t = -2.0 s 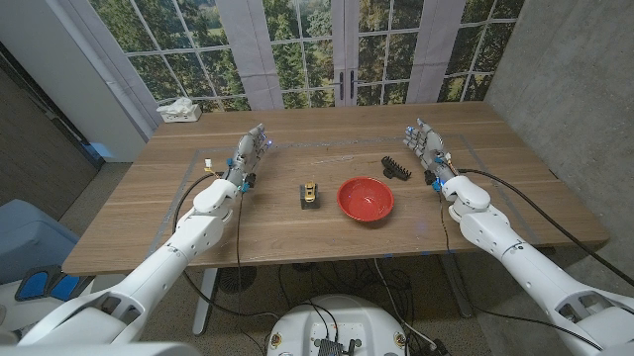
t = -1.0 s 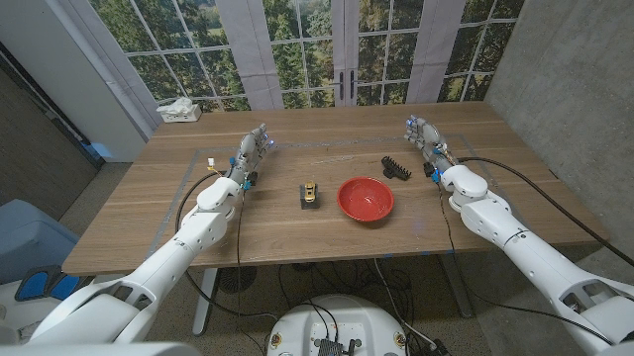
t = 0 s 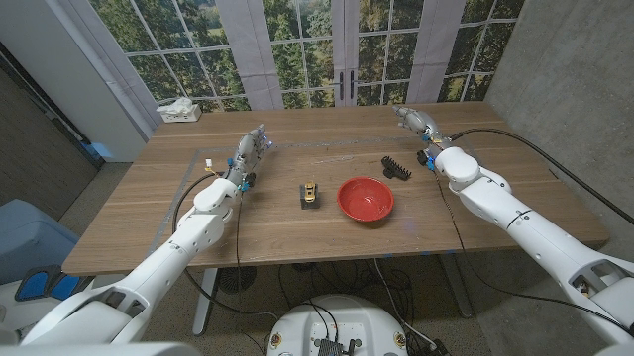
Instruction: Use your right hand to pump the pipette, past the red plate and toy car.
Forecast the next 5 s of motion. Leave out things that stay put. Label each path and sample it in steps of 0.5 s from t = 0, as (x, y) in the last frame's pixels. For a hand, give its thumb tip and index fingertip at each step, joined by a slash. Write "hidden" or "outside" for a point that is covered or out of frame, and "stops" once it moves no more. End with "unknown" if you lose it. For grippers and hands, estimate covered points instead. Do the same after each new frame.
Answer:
right robot hand: (394, 108)/(399, 113) (386, 108)/(390, 107) (379, 110)/(383, 107) (371, 112)/(375, 107) (366, 116)/(370, 107) (362, 119)/(364, 109) (357, 123)/(358, 111) (354, 127)/(354, 114) (351, 131)/(351, 118) (350, 136)/(350, 123) (349, 141)/(349, 129)

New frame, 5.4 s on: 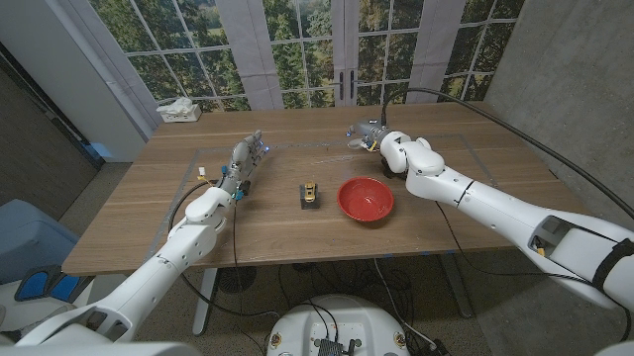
right robot hand: (349, 144)/(349, 133) (348, 149)/(349, 138) (347, 152)/(348, 144) (347, 155)/(347, 148) (346, 158)/(346, 152) (347, 160)/(345, 155) (347, 160)/(345, 156) (347, 160)/(344, 156) (347, 159)/(345, 155) (346, 160)/(344, 156) (344, 155)/(342, 151)

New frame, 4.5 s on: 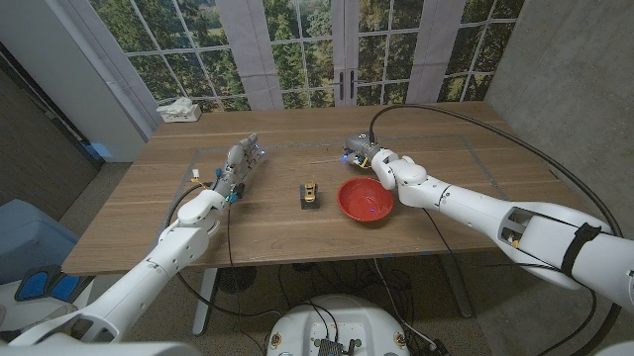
clear plastic pipette: (331, 160) (328, 156) (325, 152) (322, 149) (320, 147) (316, 145) (311, 144) (306, 144) stops
left robot hand: (254, 134)/(262, 152) (258, 135)/(263, 151) (263, 135)/(265, 149) (267, 135)/(267, 148) (271, 135)/(270, 145) (276, 136)/(273, 143) (281, 138)/(276, 144) (286, 141)/(282, 147) (290, 144)/(286, 150) (293, 146)/(290, 152) (296, 147)/(294, 153)
right robot hand: (346, 160)/(344, 156) (344, 155)/(342, 151) (343, 151)/(340, 147) (341, 147)/(338, 143) (338, 145)/(336, 141) (335, 144)/(332, 139) (330, 142)/(327, 137) (325, 140)/(321, 136) (321, 140)/(317, 136) (318, 139)/(314, 135) (316, 139)/(313, 135)

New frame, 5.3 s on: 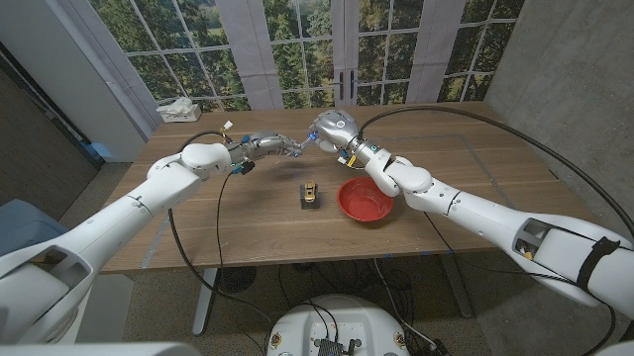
left robot hand: (298, 147)/(296, 153) (299, 147)/(298, 153) (299, 147)/(299, 153) (298, 147)/(299, 153) (297, 146)/(298, 151) (296, 144)/(298, 150) (297, 144)/(299, 148) (299, 144)/(302, 148) (301, 143)/(306, 146) (301, 142)/(310, 142) (301, 141)/(312, 140)
right robot hand: (315, 139)/(312, 135) (314, 139)/(310, 135) (313, 139)/(309, 135) (316, 136)/(313, 127) (322, 133)/(322, 122) (325, 134)/(325, 126) (321, 134)/(319, 129) (315, 133)/(311, 129) (312, 133)/(308, 129) (314, 129)/(310, 125) (316, 124)/(313, 119)

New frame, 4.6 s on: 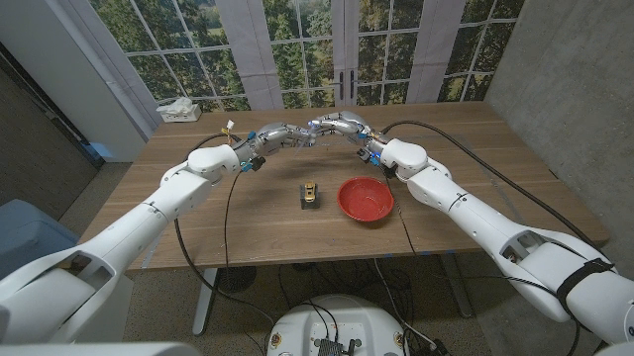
clear plastic pipette: (305, 136) (307, 133) (308, 133) (310, 133) (311, 133) (312, 133) (315, 133) (319, 131) (326, 127) (333, 124) (340, 121)
right robot hand: (314, 128)/(311, 124) (316, 123)/(314, 118) (316, 121)/(314, 116) (317, 119)/(314, 114) (317, 118)/(314, 113) (317, 118)/(314, 112) (318, 116)/(316, 110) (321, 114)/(320, 108) (329, 109)/(327, 103) (336, 104)/(335, 98) (344, 99)/(344, 93)

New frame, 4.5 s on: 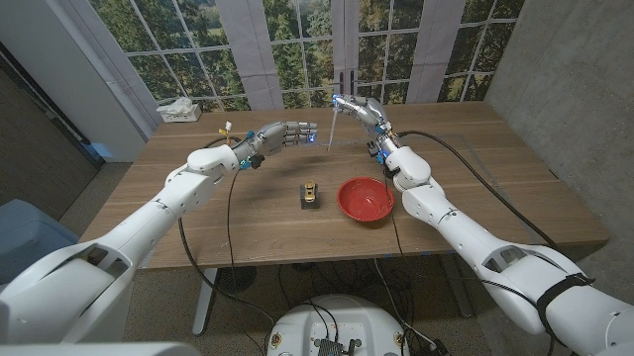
clear plastic pipette: (333, 124) (340, 121) (346, 118) (353, 116) (362, 118) (369, 121) (374, 125) (374, 130) stops
right robot hand: (336, 104)/(335, 98) (344, 99)/(344, 93) (352, 95)/(353, 88) (360, 91)/(363, 84) (369, 94)/(373, 87) (377, 98)/(381, 91) (382, 103)/(386, 96) (382, 108)/(386, 102) (381, 113)/(386, 108) stops

